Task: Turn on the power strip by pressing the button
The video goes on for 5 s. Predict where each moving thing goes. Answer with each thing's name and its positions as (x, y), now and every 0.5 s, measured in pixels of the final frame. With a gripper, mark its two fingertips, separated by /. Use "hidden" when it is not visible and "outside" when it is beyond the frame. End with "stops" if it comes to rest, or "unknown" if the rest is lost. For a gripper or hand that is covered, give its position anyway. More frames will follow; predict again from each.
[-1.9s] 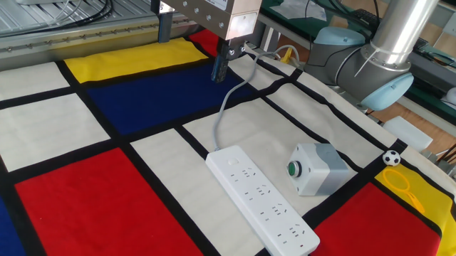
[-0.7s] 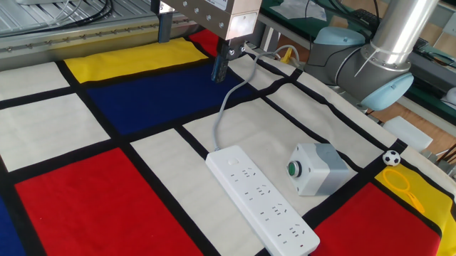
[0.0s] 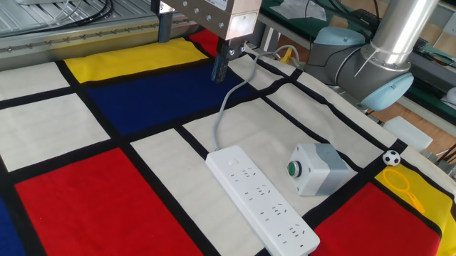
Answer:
gripper: (218, 76)/(167, 41) (218, 76)/(167, 41) (187, 60)/(183, 57) (184, 60)/(180, 58) (184, 62)/(181, 60) (169, 57)/(166, 55) (184, 59)/(175, 52) (196, 66)/(186, 59) (208, 79)/(198, 71) (218, 83)/(208, 76) (215, 86)/(202, 77)

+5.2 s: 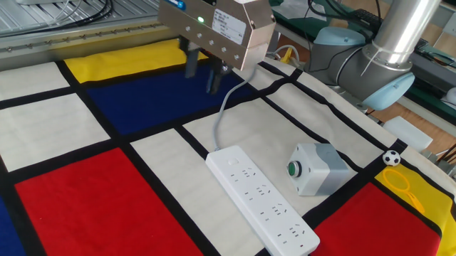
gripper: (213, 89)/(191, 75) (193, 111)/(172, 95) (194, 143)/(170, 119) (205, 152)/(181, 128) (193, 153)/(166, 129) (180, 152)/(151, 127) (153, 165)/(128, 140) (182, 166)/(161, 142) (211, 165)/(191, 141) (215, 167)/(193, 143) (217, 170)/(194, 146)

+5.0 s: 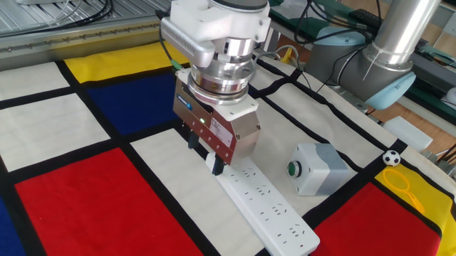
gripper: (217, 170)/(194, 146) (222, 160)/(201, 137) (231, 153)/(211, 130) (235, 155)/(214, 132) (229, 160)/(208, 137) (232, 159)/(211, 136) stops

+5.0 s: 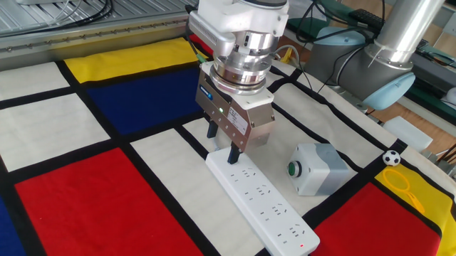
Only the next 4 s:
gripper: (232, 159)/(212, 137) (232, 159)/(212, 137) (232, 159)/(212, 136) (232, 159)/(212, 136) (233, 156)/(213, 133) (236, 153)/(214, 130) (232, 156)/(206, 131) (228, 166)/(198, 141) (219, 160)/(197, 143)

